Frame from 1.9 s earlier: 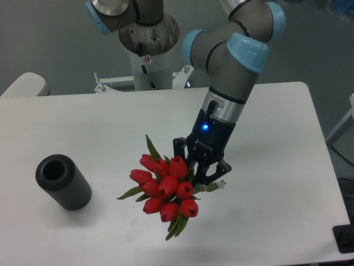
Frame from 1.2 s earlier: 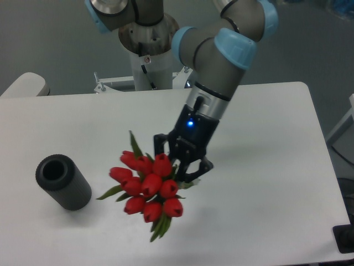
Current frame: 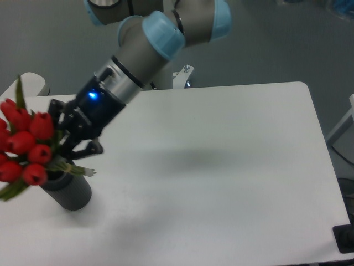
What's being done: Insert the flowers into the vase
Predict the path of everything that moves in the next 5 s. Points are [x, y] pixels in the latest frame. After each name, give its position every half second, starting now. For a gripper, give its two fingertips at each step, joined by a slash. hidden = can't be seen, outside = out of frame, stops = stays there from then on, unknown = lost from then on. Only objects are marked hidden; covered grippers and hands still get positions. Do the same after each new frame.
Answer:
red tulip bouquet: [29, 149] [6, 140] [2, 143] [2, 149] [4, 151] [7, 154] [12, 156] [19, 158] [26, 160] [33, 163] [34, 162]
gripper: [42, 164]/[35, 154] [2, 150]/outside outside outside outside [4, 165]/outside [20, 168]/[16, 160] [38, 173]/[35, 165] [50, 180]/[40, 160] [65, 184]/[49, 153] [79, 175]/[62, 146]

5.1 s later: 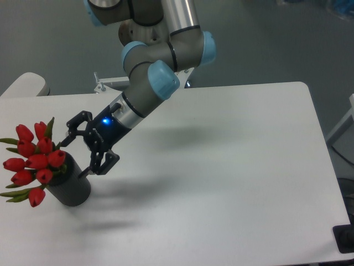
gripper: [79, 174]/[62, 145] [119, 183]/[97, 157] [207, 194]/[177, 175] [240, 187]/[212, 171] [245, 187]/[216, 171] [251, 184]/[222, 168] [259, 180]/[231, 163] [268, 172]/[244, 152] [272, 170]/[247, 151] [274, 169]/[249, 150] [276, 168]/[251, 149]

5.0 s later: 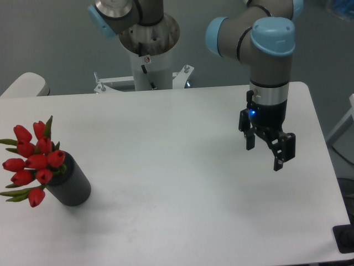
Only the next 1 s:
gripper: [276, 168]/[251, 149] [277, 166]/[251, 145] [284, 163]/[260, 139]

